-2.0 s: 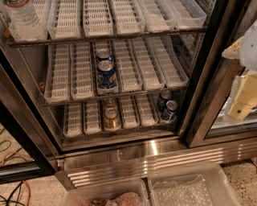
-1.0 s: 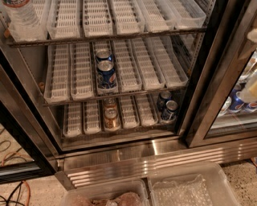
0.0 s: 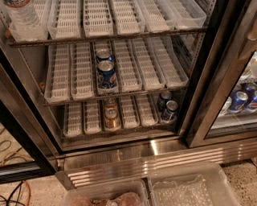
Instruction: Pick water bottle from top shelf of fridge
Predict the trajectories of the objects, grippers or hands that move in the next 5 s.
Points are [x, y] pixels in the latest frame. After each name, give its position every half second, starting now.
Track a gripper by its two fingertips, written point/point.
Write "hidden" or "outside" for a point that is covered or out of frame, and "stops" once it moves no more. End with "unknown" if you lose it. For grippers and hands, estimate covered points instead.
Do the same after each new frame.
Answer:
robot gripper with yellow fingers: outside outside [194, 59]/[206, 43] [193, 58]/[205, 43] [158, 47]/[169, 33] [106, 31]/[115, 20] [45, 24]/[56, 12] [41, 26]/[53, 13] [29, 31]/[42, 17] [15, 33]/[30, 20] [7, 33]/[23, 19]

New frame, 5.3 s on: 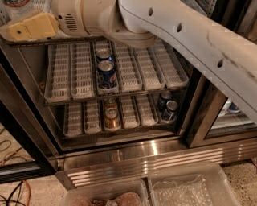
clear plastic water bottle: [22, 17] [22, 17] [22, 17] [22, 17] [22, 17] [19, 17] [18, 16] [18, 16] [16, 14] [13, 12] [10, 10]
robot gripper with yellow fingers: [2, 33]/[18, 19] [3, 33]/[19, 19] [1, 32]/[14, 18] [0, 30]/[8, 16] [0, 27]/[6, 14] [0, 20]/[4, 11] [0, 16]/[4, 8] [0, 14]/[4, 8] [0, 10]/[3, 5] [0, 5]/[2, 3] [0, 0]/[0, 0]

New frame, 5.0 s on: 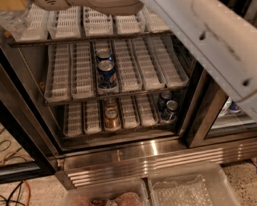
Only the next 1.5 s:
clear plastic water bottle: [10, 10] [21, 17] [32, 24] [39, 29]
robot gripper with yellow fingers: [0, 0]/[0, 0] [8, 13]/[11, 8] [15, 27]/[22, 16] [20, 36]/[29, 22]

